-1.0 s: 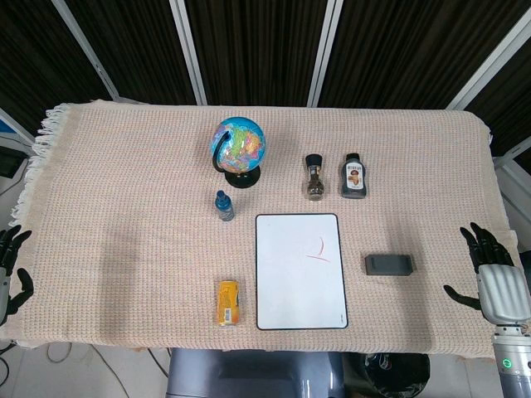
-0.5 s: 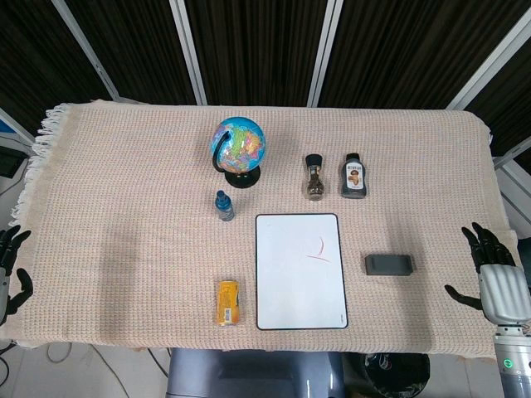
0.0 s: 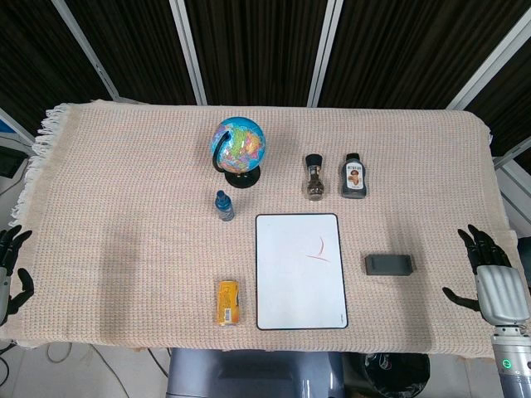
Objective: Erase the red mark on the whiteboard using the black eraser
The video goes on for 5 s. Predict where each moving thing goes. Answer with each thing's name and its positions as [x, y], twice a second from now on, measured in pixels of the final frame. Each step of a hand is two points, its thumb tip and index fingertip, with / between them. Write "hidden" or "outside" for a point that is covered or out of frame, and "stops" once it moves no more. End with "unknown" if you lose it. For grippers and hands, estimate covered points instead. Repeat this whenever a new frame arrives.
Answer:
black eraser: [388, 265] [388, 265] [388, 265] [388, 265] [388, 264] [388, 263] [386, 263] [375, 250] [345, 233] [324, 228] [315, 233]
right robot hand: [443, 289]/[458, 230] [430, 295]/[436, 235] [412, 289]/[410, 232] [394, 285]/[390, 234] [386, 274]/[381, 242] [383, 273]/[378, 249] [380, 272]/[377, 251] [369, 260]/[365, 239] [341, 243]/[335, 221] [319, 237]/[312, 216] [309, 242]/[303, 222]

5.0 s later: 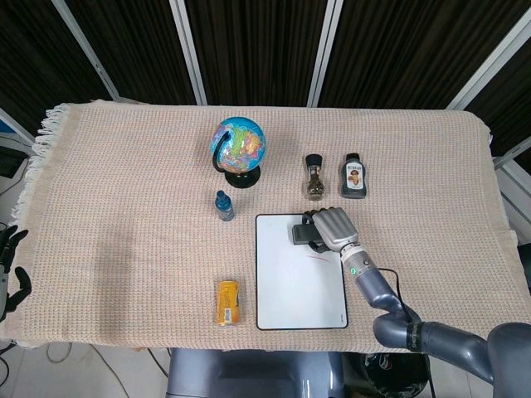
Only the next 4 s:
black eraser: [315, 233] [316, 245] [315, 259] [320, 244] [334, 230] [358, 228] [383, 245] [384, 252] [384, 252]
right robot hand: [309, 242]/[303, 222] [310, 255]/[304, 235] [310, 269]/[302, 248] [314, 254]/[308, 233] [328, 240]/[323, 219] [351, 237]/[347, 216] [377, 255]/[373, 234] [382, 271]/[374, 218] [398, 276]/[399, 217]

